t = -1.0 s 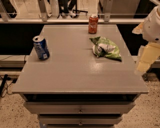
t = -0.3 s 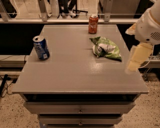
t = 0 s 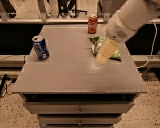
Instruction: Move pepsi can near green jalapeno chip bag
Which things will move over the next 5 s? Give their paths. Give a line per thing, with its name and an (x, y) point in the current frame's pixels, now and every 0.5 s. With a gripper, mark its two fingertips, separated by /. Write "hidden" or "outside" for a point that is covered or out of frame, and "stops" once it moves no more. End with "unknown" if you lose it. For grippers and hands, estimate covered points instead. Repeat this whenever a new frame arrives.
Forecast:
blue pepsi can: (41, 48) (41, 48) (41, 48) (41, 48) (41, 48) (42, 48) (44, 46) (48, 45) (53, 41) (61, 39) (76, 34)
robot gripper with yellow fingers: (98, 65)/(102, 30) (84, 60)/(92, 27) (74, 57)/(84, 27) (55, 55)/(65, 31) (42, 55)/(52, 33) (34, 53)/(45, 35) (36, 49)/(45, 35) (39, 45)/(47, 35) (44, 40)/(53, 31) (52, 38)/(62, 28) (67, 33)/(76, 23)

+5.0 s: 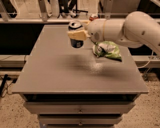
blue pepsi can: (76, 34) (104, 37) (112, 40) (115, 41) (124, 42) (130, 43) (132, 44) (133, 45) (129, 47) (130, 48) (131, 48)
robot gripper with yellow fingers: (67, 33)/(76, 23) (94, 36)/(105, 26) (102, 39)/(113, 28) (106, 40)/(116, 31) (116, 40)/(126, 32) (122, 42)/(131, 34) (124, 43)/(134, 35) (124, 43)/(134, 36) (121, 45)/(131, 39) (122, 46)/(132, 39) (123, 46)/(133, 40)

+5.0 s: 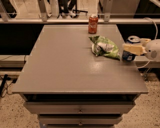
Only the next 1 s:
blue pepsi can: (131, 48) (133, 51) (133, 52)
robot gripper with yellow fingers: (123, 46)/(133, 40) (123, 51)/(138, 40) (124, 56)/(146, 41)

